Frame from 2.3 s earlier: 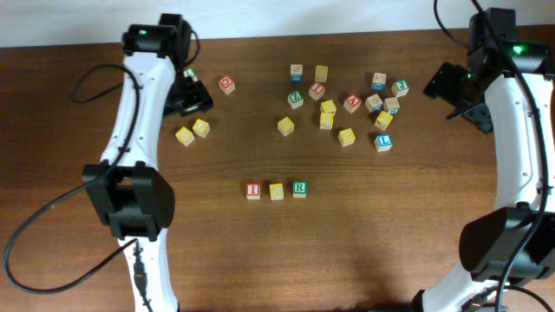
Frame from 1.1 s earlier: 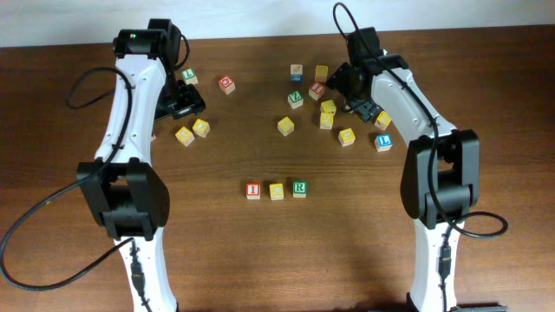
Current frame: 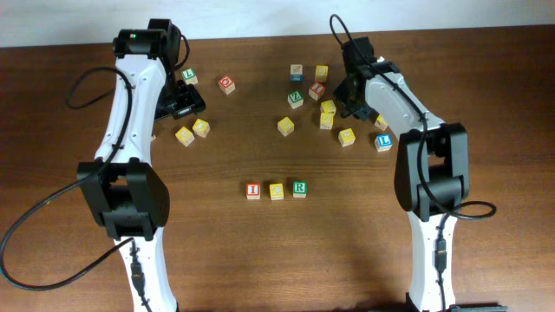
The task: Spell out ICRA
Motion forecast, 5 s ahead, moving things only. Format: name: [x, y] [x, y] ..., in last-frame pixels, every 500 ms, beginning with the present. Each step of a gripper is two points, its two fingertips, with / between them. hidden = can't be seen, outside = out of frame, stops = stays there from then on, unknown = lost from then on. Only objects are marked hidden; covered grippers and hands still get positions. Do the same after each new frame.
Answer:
red letter A block: hidden [353, 108] hidden hidden [358, 106] [338, 153] [326, 179] [322, 185] stops
robot's left gripper: [153, 134]/[192, 117] [153, 133]/[192, 117] [153, 133]/[192, 117] [153, 133]/[192, 117] [153, 133]/[192, 117] [153, 133]/[192, 117] [153, 133]/[192, 117] [153, 133]/[192, 117] [153, 133]/[192, 117] [154, 131]/[193, 114] [209, 143]/[230, 139]
robot's right gripper: [347, 101]/[355, 107] [351, 96]/[375, 107] [339, 102]/[361, 115] [344, 101]/[359, 111] [352, 105]/[359, 109] [343, 153]/[351, 154] [314, 185]/[325, 185] [313, 188]/[323, 188] [310, 187]/[328, 186] [356, 120]/[384, 119] [393, 138]/[437, 140]

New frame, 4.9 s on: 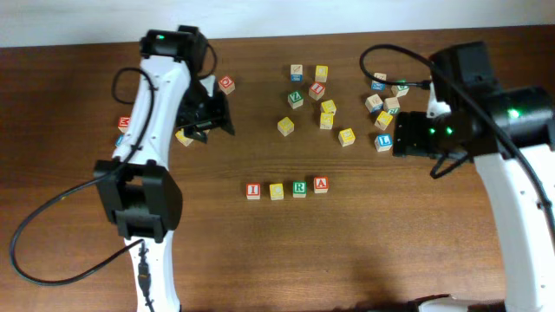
red letter A block: [321, 185] [321, 185] [321, 185] [321, 185] [321, 185] [316, 186] [312, 187] [305, 187] stops
red letter I block: [253, 192] [253, 192] [253, 192] [253, 192] [255, 192] [259, 192] [265, 192] stops
robot's left gripper: [208, 140]/[230, 134] [197, 165]/[216, 163] [225, 189]/[225, 189] [240, 192]/[240, 192] [245, 194]/[245, 194] [247, 194]/[247, 194] [254, 197]/[254, 197] [257, 196]/[257, 196] [248, 197]/[248, 197] [237, 195]/[237, 195] [237, 195]/[237, 195]
robot's right gripper: [397, 140]/[441, 143] [383, 120]/[413, 121] [358, 160]/[358, 160] [339, 175]/[340, 175] [336, 182]/[336, 182] [324, 184]/[325, 184] [322, 188]/[322, 188] [313, 190]/[313, 190] [319, 187]/[319, 187] [311, 171]/[311, 171] [305, 173]/[305, 173]

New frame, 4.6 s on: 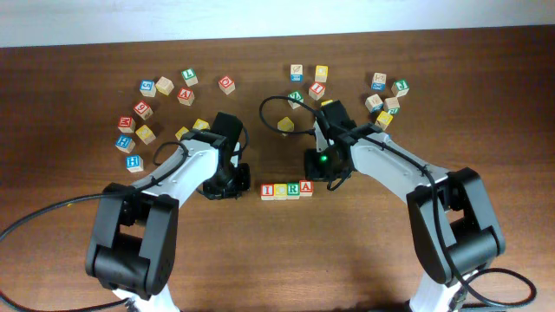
robot's left gripper: [237, 195]/[237, 195] [237, 195]/[237, 195] [237, 195]/[237, 195] [237, 195]/[237, 195] [240, 192]/[240, 192] [250, 192]/[250, 192] [254, 194]/[254, 194] stops
robot's right gripper: [310, 175]/[310, 175] [303, 174]/[303, 174] [301, 178]/[301, 178] [301, 180]/[301, 180] [338, 177]/[338, 177] [321, 188]/[321, 188] [312, 192]/[313, 192] stops

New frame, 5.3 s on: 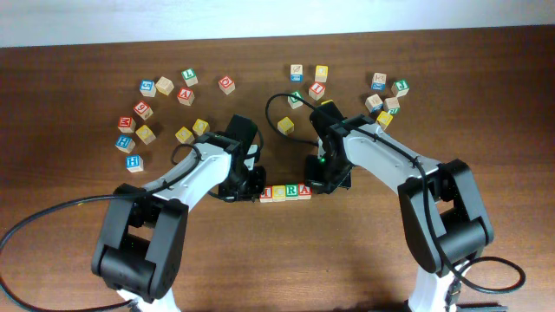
robot's left gripper: [256, 198]/[256, 198] [233, 193]/[233, 193] [200, 168]/[200, 168] [200, 158]/[200, 158] [197, 152]/[197, 152] [197, 153]/[197, 153] [197, 152]/[197, 152] [197, 152]/[197, 152] [199, 155]/[199, 155] [208, 154]/[208, 154] [208, 154]/[208, 154]
robot's right gripper: [312, 191]/[312, 191] [328, 179]/[329, 179] [346, 144]/[346, 145] [300, 157]/[300, 157] [282, 176]/[282, 176] [287, 180]/[287, 180] [288, 182]/[288, 182] [288, 183]/[288, 183] [320, 160]/[320, 160] [304, 178]/[305, 178] [303, 182]/[303, 182]

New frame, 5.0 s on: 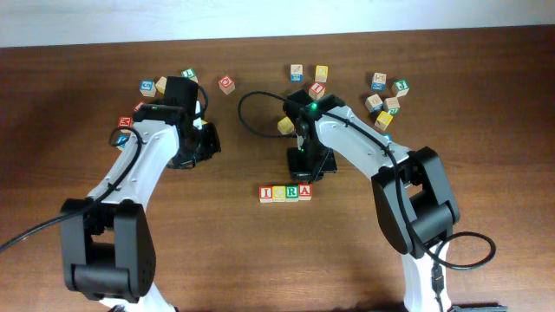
robot's left gripper: [208, 154]/[208, 154] [208, 153]/[208, 153] [223, 159]/[223, 159] [222, 160]/[222, 160] [220, 162]/[220, 162] [220, 163]/[220, 163] [238, 181]/[238, 181] [243, 190]/[243, 190] [250, 199]/[250, 199] [256, 198]/[256, 198] [254, 197]/[254, 197]
robot's right gripper: [303, 182]/[303, 182] [302, 183]/[302, 183] [344, 177]/[345, 177] [308, 174]/[308, 174] [301, 183]/[301, 183] [305, 181]/[305, 181] [323, 194]/[324, 194] [318, 191]/[318, 191] [313, 195]/[313, 195] stops

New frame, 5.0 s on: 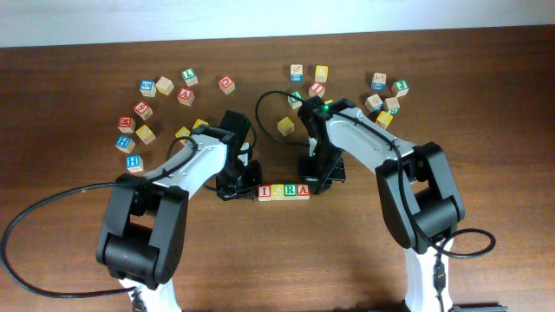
robot's left gripper: [254, 197]/[254, 197] [245, 201]/[246, 200] [196, 157]/[207, 155] [150, 211]/[198, 195] [159, 231]/[203, 214] stops
robot's right gripper: [310, 193]/[310, 193] [311, 193]/[314, 194] [321, 148]/[365, 151] [345, 211]/[394, 203] [338, 208]/[385, 200] [329, 197]/[375, 190] [377, 174]/[421, 172] [382, 187]/[429, 177] [390, 187]/[435, 184] stops

